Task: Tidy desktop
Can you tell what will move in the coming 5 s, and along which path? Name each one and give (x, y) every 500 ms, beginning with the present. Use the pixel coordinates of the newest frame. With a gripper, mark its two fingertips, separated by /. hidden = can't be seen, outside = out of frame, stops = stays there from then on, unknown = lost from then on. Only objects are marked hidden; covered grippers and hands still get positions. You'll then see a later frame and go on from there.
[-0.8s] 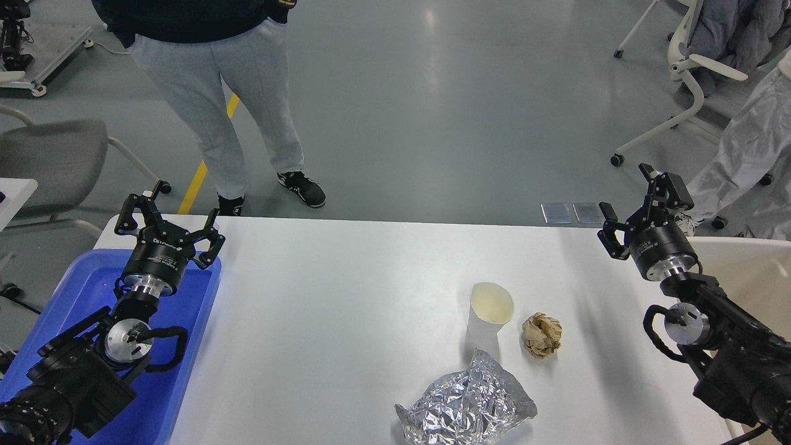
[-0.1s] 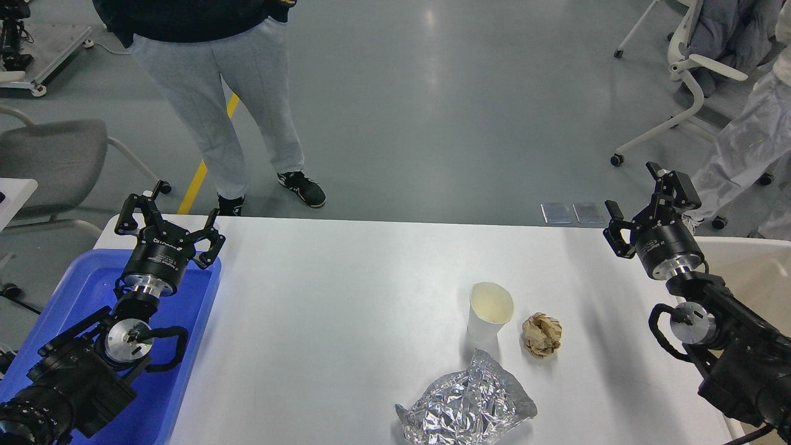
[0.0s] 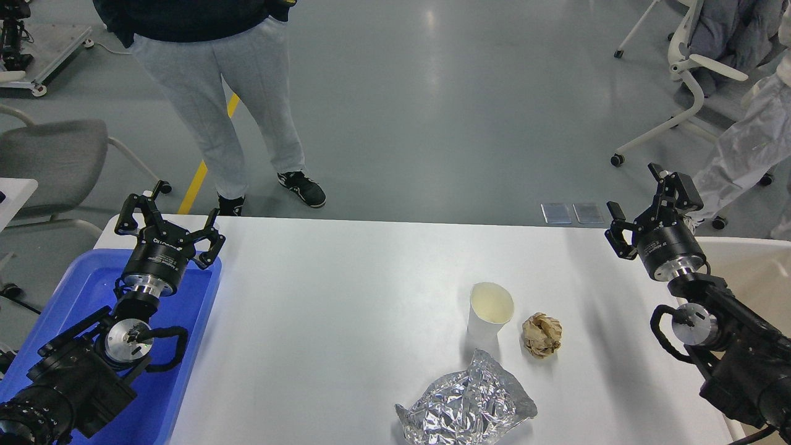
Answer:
white paper cup: (488, 316) (488, 316) (488, 316) (488, 316) (488, 316) (488, 316) (489, 316) (488, 308) (494, 271) (514, 212) (597, 181)
robot's right gripper: (662, 163)/(623, 197) (642, 166)/(606, 202) (580, 153)/(565, 198) (509, 202)/(532, 227) (492, 278)/(527, 275) (485, 298)/(520, 283) (496, 290)/(498, 289) (492, 289)/(492, 289) (491, 261)/(491, 261) (515, 184)/(515, 184) (584, 146)/(584, 146)

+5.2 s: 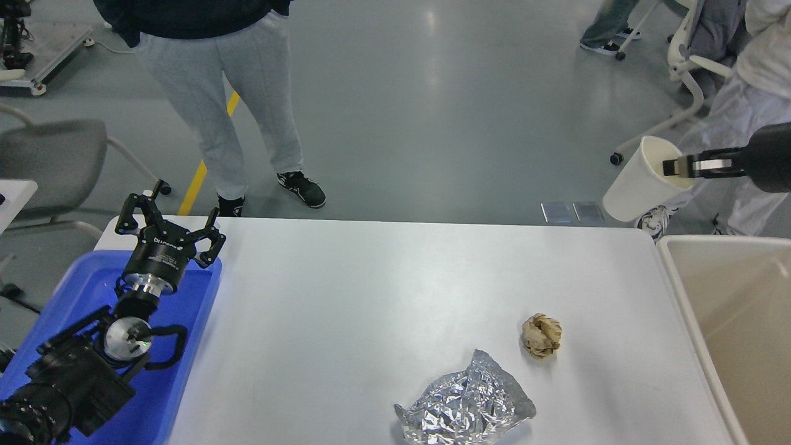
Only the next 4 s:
white paper cup: (644, 179) (765, 212) hidden hidden hidden hidden hidden hidden hidden
robot's right gripper: (643, 153)/(643, 153) outside outside outside outside outside outside outside (760, 210)/(706, 241)

